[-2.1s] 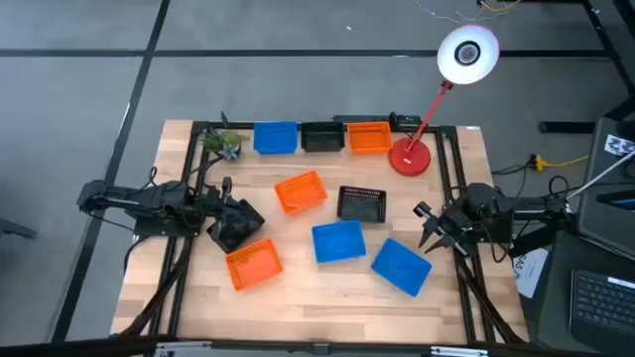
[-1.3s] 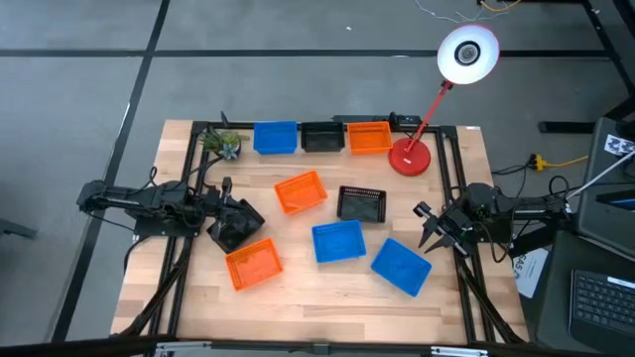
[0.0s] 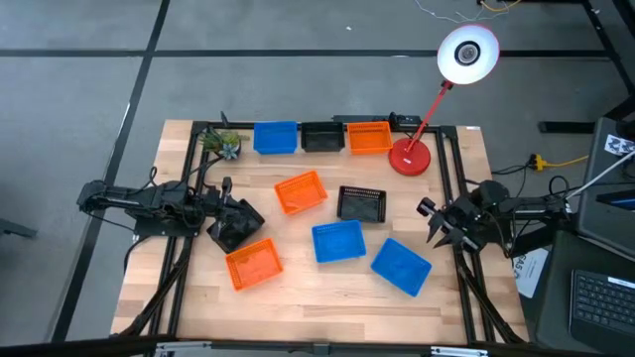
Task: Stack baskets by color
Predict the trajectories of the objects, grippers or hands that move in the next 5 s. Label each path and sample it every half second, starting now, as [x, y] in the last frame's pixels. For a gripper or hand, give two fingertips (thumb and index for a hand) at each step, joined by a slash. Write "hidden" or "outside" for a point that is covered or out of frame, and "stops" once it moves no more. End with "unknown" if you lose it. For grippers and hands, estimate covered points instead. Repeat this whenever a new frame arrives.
orange basket: [301, 191] [301, 191] [301, 191] [301, 191] [301, 191] [301, 191] [301, 191] [303, 188] [346, 137] [359, 128] [368, 125]
robot's left gripper: [253, 212]/[253, 212] [242, 199]/[242, 199] [248, 191]/[248, 191] [277, 192]/[277, 192] [317, 201]/[317, 202] [315, 198]/[317, 204] [311, 202]/[312, 208] [313, 205]/[313, 205] [352, 152]/[352, 152] [375, 113]/[375, 113] [378, 130]/[378, 130]
robot's right gripper: [434, 246]/[428, 241] [430, 235]/[425, 229] [423, 226]/[419, 220] [414, 211]/[412, 205] [406, 209]/[404, 203] [398, 228]/[396, 223] stops

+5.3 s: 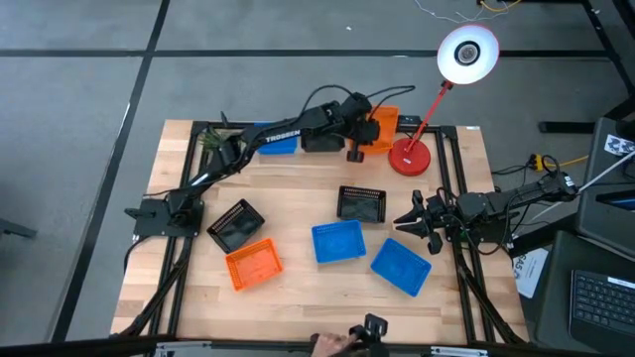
orange basket: [373, 124] [370, 126] [365, 128] [366, 125] [367, 128] [369, 137] stops
hand on the left: [352, 347]/[356, 337] [351, 347]/[354, 335] [353, 342]/[353, 330] [358, 337]/[354, 326] [360, 334]/[355, 324] [361, 334]/[355, 324] outside outside outside outside outside
robot's left gripper: [376, 136]/[376, 136] [375, 138]/[375, 138] [374, 135]/[374, 138] [373, 130]/[373, 134] [379, 130]/[379, 134] [375, 130]/[375, 135] [321, 141]/[322, 147] [270, 181]/[271, 187] [243, 207]/[245, 212] [326, 216]/[326, 221] [336, 225]/[336, 230]

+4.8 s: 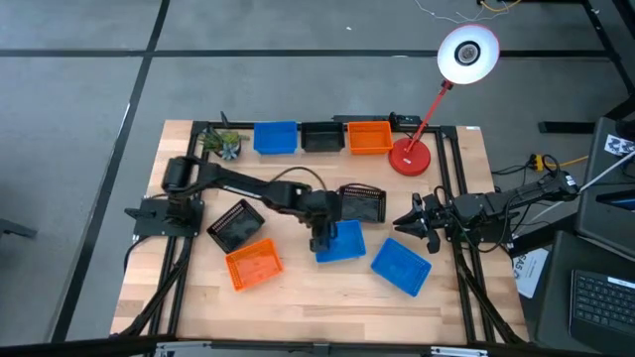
blue basket: [338, 241] [338, 241] [335, 241] [320, 216] [294, 153] [286, 134] [271, 130] [272, 130] [274, 134] stops
robot's left gripper: [332, 226]/[333, 231] [333, 221]/[334, 229] [331, 223]/[331, 231] [317, 223]/[317, 223] [283, 140]/[283, 140] [279, 119]/[279, 119] [263, 117]/[263, 117] [266, 117]/[266, 117] [271, 119]/[271, 122] [271, 114]/[272, 118] [268, 104]/[269, 108]

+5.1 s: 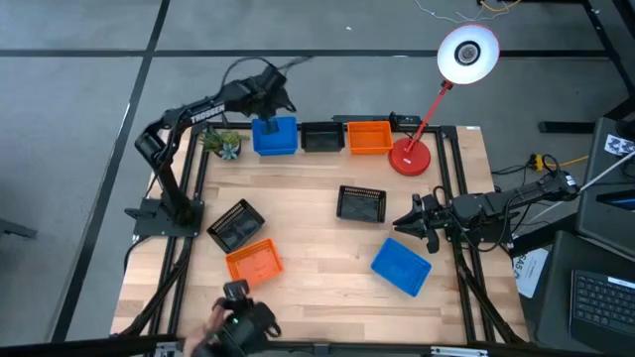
hand on the left: [228, 320]/[220, 305] [235, 323]/[229, 308] [237, 328]/[231, 312] outside outside outside outside outside outside outside outside
robot's left gripper: [270, 105]/[271, 108] [276, 108]/[277, 110] [278, 109]/[279, 112] [273, 144]/[273, 146] [239, 187]/[239, 190] [240, 173]/[241, 176] [246, 171]/[247, 173] [248, 179]/[248, 182] [254, 187]/[254, 190] stops
robot's right gripper: [394, 229]/[393, 224] [394, 229]/[393, 225] [394, 229]/[393, 225] [395, 228]/[393, 224] [396, 221]/[394, 217] [384, 200]/[384, 194] [361, 183]/[363, 176] [358, 204]/[360, 194] [356, 222]/[358, 212] [360, 226]/[362, 216] [361, 221]/[363, 214]

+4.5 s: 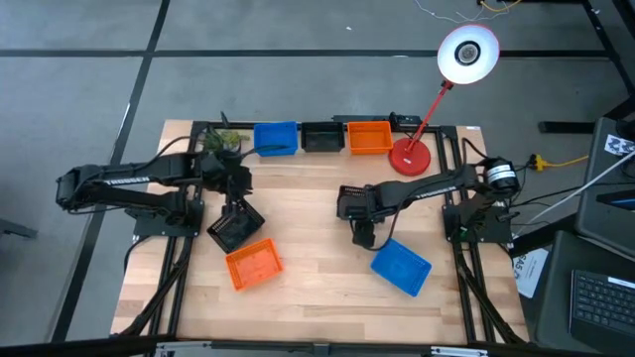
black basket: [361, 204] [361, 202] [338, 144] [328, 122] [325, 130] stops
black basket: [235, 226] [235, 226] [235, 226] [235, 226] [235, 226] [235, 226] [235, 226] [235, 226] [262, 213] [300, 195] [307, 192]
robot's left gripper: [254, 189]/[254, 192] [254, 189]/[255, 192] [255, 189]/[255, 192] [255, 189]/[255, 192] [255, 189]/[255, 192] [255, 189]/[255, 192] [246, 195]/[247, 197] [221, 234]/[221, 234] [204, 243]/[204, 243] [266, 215]/[266, 215] [220, 273]/[220, 273]
robot's right gripper: [360, 226]/[362, 216] [361, 221]/[363, 214] [333, 170]/[333, 170] [325, 134]/[325, 134] [326, 138]/[327, 135] [325, 146]/[326, 138] [369, 195]/[371, 187] [385, 208]/[389, 200] [391, 214]/[395, 206] [384, 216]/[387, 208] [384, 216]/[387, 208]

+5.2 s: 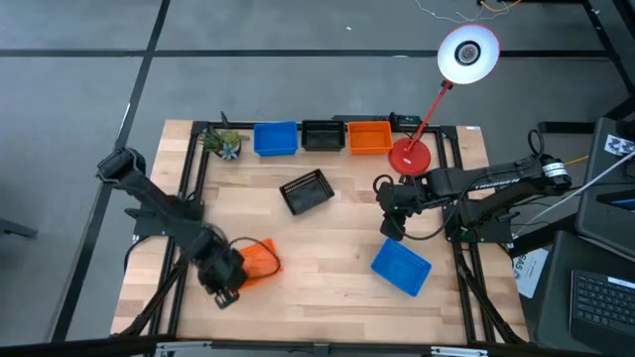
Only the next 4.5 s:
orange basket: [254, 264] [298, 237] [327, 220] [352, 207] [357, 204] stops
blue basket: [401, 267] [401, 267] [401, 267] [401, 267] [401, 267] [401, 267] [401, 267] [355, 261] [283, 250] [283, 250]
robot's left gripper: [216, 292]/[216, 292] [262, 255]/[262, 255] [305, 233]/[305, 233] [305, 230]/[305, 230] [285, 209]/[285, 209] [277, 211]/[277, 211] [277, 212]/[277, 212] [280, 211]/[280, 211] [279, 224]/[279, 224] [272, 231]/[273, 237]
robot's right gripper: [384, 216]/[387, 208] [384, 216]/[387, 208] [384, 218]/[387, 210] [388, 222]/[391, 214] [400, 240]/[404, 232] [411, 247]/[418, 242] [447, 279]/[454, 272] [382, 274]/[383, 266] [367, 253]/[368, 244] [371, 243]/[372, 234]

